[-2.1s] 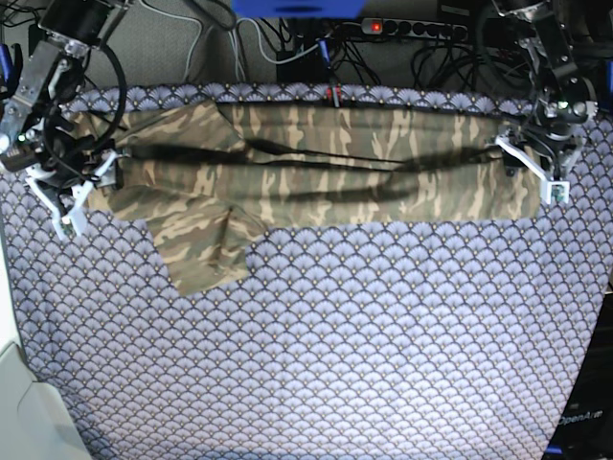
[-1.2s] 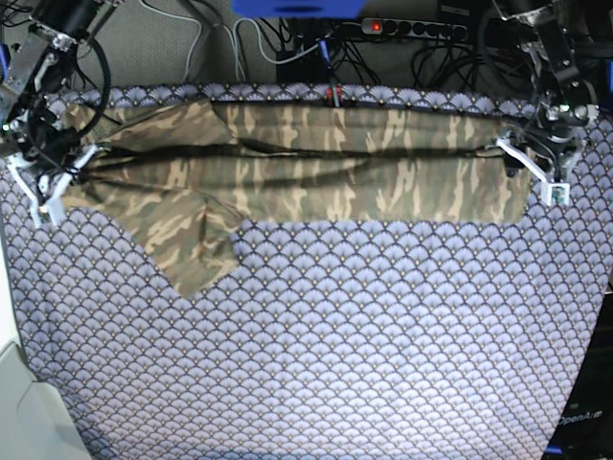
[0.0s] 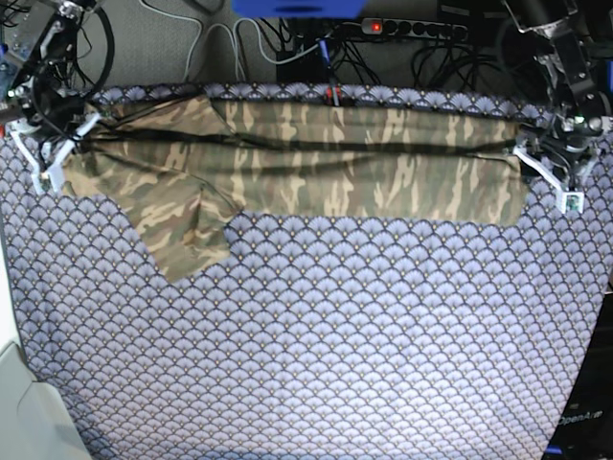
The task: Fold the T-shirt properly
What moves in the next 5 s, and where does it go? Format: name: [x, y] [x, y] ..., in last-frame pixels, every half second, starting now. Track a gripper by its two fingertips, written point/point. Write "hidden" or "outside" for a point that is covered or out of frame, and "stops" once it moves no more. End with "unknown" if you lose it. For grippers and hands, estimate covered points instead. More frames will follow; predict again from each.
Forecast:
camouflage T-shirt: [284, 169] [283, 168] [282, 168] [282, 168] [282, 168] [282, 168] [282, 167] [287, 161] [292, 156] stops
robot's left gripper: [550, 181]/[524, 181] [550, 180]/[524, 180] [550, 180]/[524, 179] [549, 179]/[523, 179] [549, 179]/[523, 179] [549, 179]/[523, 179] [549, 180]/[523, 179] [548, 180]/[522, 179] [550, 180]/[523, 180] [557, 178]/[531, 178] [569, 165]/[543, 163]
robot's right gripper: [85, 147]/[83, 147] [86, 140]/[84, 141] [71, 136]/[49, 136] [97, 232]/[75, 237] [153, 251]/[134, 253] [175, 252]/[157, 254] [172, 240]/[170, 240] [120, 213]/[118, 214] [110, 153]/[108, 153] [115, 147]/[113, 147] [124, 130]/[105, 133]

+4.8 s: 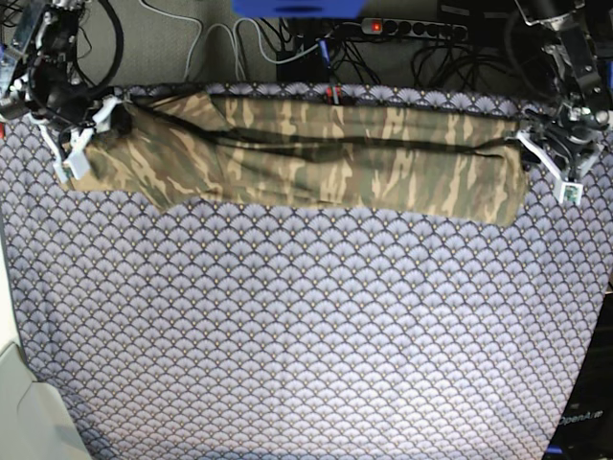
camouflage T-shirt: [292, 156] [292, 156] [292, 156] [292, 156] [292, 156] [292, 156] [283, 158] [258, 157] [239, 155] [234, 152] [233, 155]
robot's left gripper: [550, 170]/[524, 167] [577, 171]/[551, 170] [558, 190]/[534, 192] [537, 187]/[513, 191] [532, 177]/[508, 181] [511, 175]/[498, 177] [489, 192]/[484, 192] [392, 224]/[387, 222] [381, 204]/[375, 205] [296, 184]/[290, 184] [309, 223]/[302, 223]
robot's right gripper: [127, 129]/[112, 132] [120, 135]/[101, 138] [120, 134]/[102, 137] [121, 133]/[102, 137] [121, 134]/[102, 137] [120, 139]/[102, 142] stops

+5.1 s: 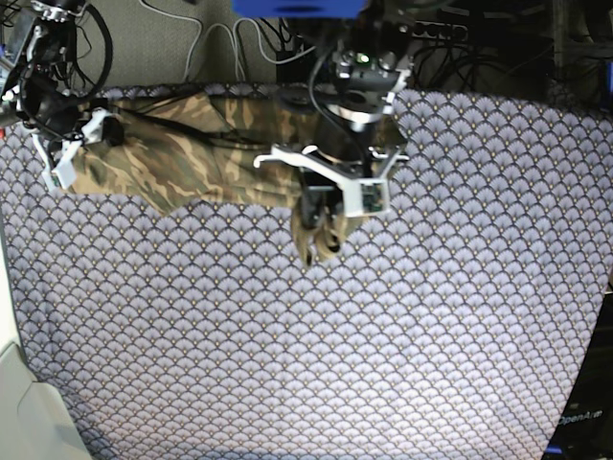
camouflage T-shirt: [234, 156] [229, 156] [225, 156] [223, 156] [220, 155] stops
robot's left gripper: [310, 224]/[304, 224] [301, 217]/[294, 217] [255, 211]/[248, 209] [239, 195]/[233, 193] [230, 191]/[210, 185] [238, 193]/[212, 186] [331, 178]/[317, 177] stops
robot's right gripper: [120, 140]/[101, 143] [120, 139]/[101, 142] [119, 140]/[101, 144] [120, 144]/[102, 147] [128, 143]/[109, 147] [128, 143]/[109, 147] [115, 151]/[96, 155] [64, 169]/[43, 172] [77, 157]/[58, 153] [69, 163]/[50, 159] [79, 152]/[61, 146]

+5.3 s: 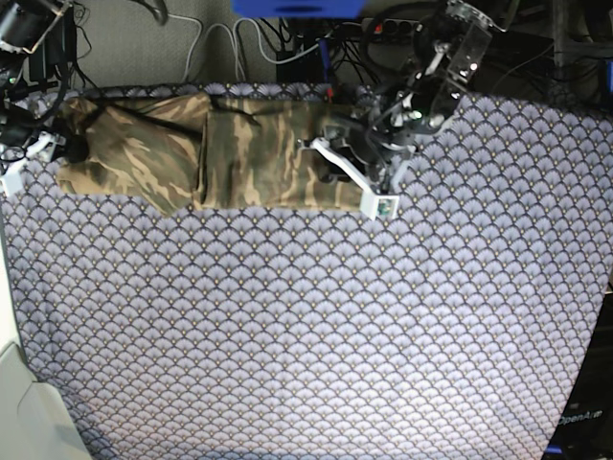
camouflage T-shirt: [217, 153] [217, 153] [217, 153] [219, 153] [221, 153] [227, 154] [233, 155] [242, 161] [251, 167] [267, 167] [285, 167]
robot's left gripper: [330, 177]/[316, 176] [330, 177]/[316, 176] [329, 176]/[315, 176] [328, 177]/[314, 176] [329, 177]/[315, 177] [349, 197]/[335, 197] [372, 157]/[371, 157] stops
robot's right gripper: [85, 154]/[68, 149] [93, 154]/[78, 148] [90, 173]/[77, 167] [99, 157]/[85, 152] [109, 144]/[98, 142] [116, 145]/[113, 145] [116, 150]/[114, 149] [119, 170]/[116, 171] [163, 182]/[160, 184] [213, 173]/[210, 177] [274, 169]/[272, 173]

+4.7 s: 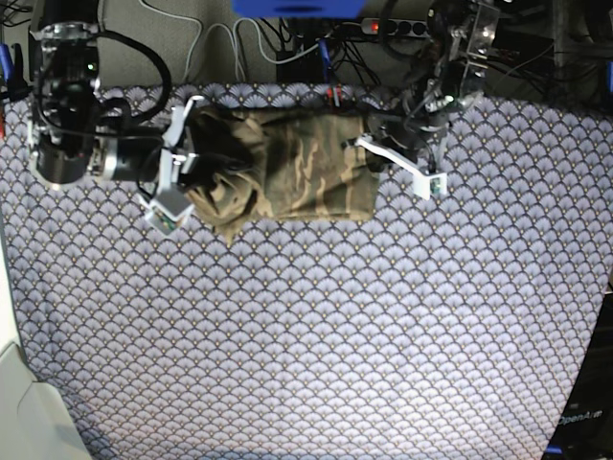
camouflage T-shirt: [278, 167] [290, 167] [308, 159] [313, 162] [314, 163] [317, 162] [323, 161] [332, 164] [345, 161] [350, 157] [350, 155]
robot's left gripper: [371, 159]/[370, 160] [370, 158]/[369, 159] [389, 147]/[387, 148] [405, 162]/[404, 163] [406, 167]/[387, 173] [425, 152]/[424, 152] [404, 163]/[403, 163] [410, 150]/[410, 151] [435, 149]/[435, 149] [453, 140]/[453, 140] [485, 116]/[485, 116]
robot's right gripper: [244, 163]/[241, 167] [299, 166]/[297, 169] [329, 163]/[327, 167] [330, 162]/[329, 166] [330, 166]/[329, 170] [339, 168]/[337, 172] [364, 153]/[362, 157] [386, 162]/[383, 167] [404, 142]/[402, 147] [417, 134]/[409, 158] [427, 153]/[419, 179]

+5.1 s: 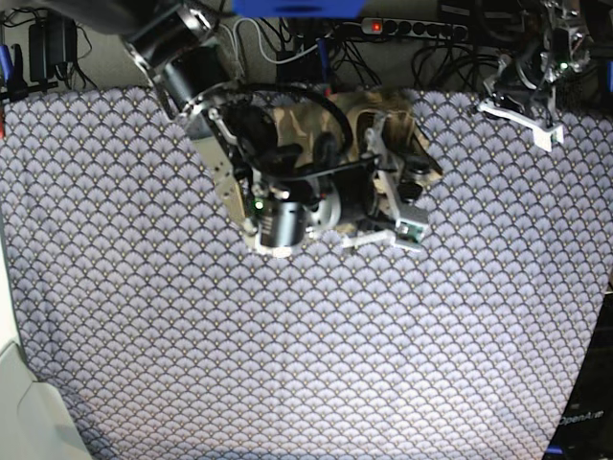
camouflage T-shirt: [350, 155] [346, 157] [343, 158] [342, 158] [342, 157] [344, 158] [345, 158] [340, 166] [337, 169] [334, 172] [332, 173]
robot's left gripper: [485, 115]/[485, 116] [458, 129]/[458, 129] [432, 150]/[432, 150] [424, 172]/[423, 172] [497, 157]/[497, 157] [521, 142]/[521, 142] [520, 137]/[519, 137] [519, 139]/[519, 139] [519, 139]/[519, 139] [508, 139]/[508, 139] [473, 139]/[473, 139]
robot's right gripper: [423, 165]/[416, 185] [359, 170]/[356, 179] [335, 168]/[332, 176] [344, 162]/[341, 168] [371, 173]/[368, 181] [382, 136]/[380, 143] [422, 136]/[420, 143] [410, 169]/[407, 174] [403, 190]/[400, 194] [380, 209]/[376, 215] [313, 216]/[309, 223]

